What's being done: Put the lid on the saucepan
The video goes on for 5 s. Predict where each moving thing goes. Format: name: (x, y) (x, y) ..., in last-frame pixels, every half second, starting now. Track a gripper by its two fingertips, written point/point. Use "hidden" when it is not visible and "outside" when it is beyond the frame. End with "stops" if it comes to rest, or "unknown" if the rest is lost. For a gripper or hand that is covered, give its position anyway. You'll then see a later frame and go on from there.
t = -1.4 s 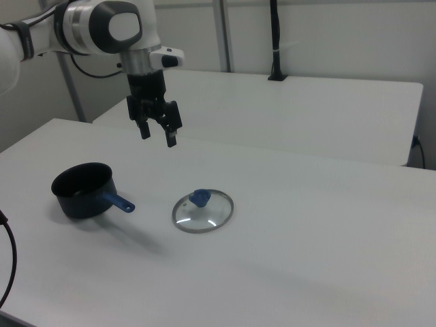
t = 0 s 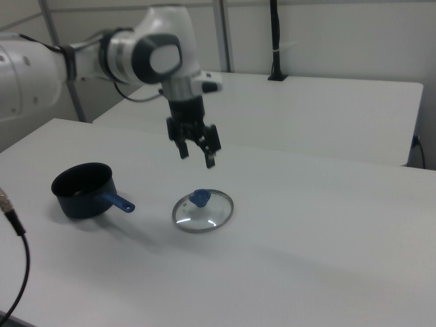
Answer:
glass lid with blue knob: (202, 210) (202, 210) (202, 210) (202, 210) (201, 209) (198, 196) (181, 184) (136, 171) (101, 163) (89, 170) (80, 175)
gripper: (211, 167)/(187, 159) (220, 196)/(197, 188) (213, 201)/(190, 194) (211, 204)/(188, 198) (209, 206)/(194, 202) (209, 203)/(195, 199) (196, 173)/(181, 169) (153, 160)/(137, 157) (99, 157)/(84, 155) (83, 163)/(69, 161) (84, 171)/(70, 170)

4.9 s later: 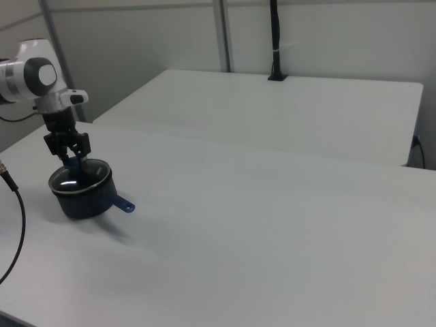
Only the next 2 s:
gripper: (84, 169)/(69, 169) (84, 171)/(70, 171) (89, 165)/(68, 164) (108, 131)/(88, 127) (170, 136)/(149, 129)

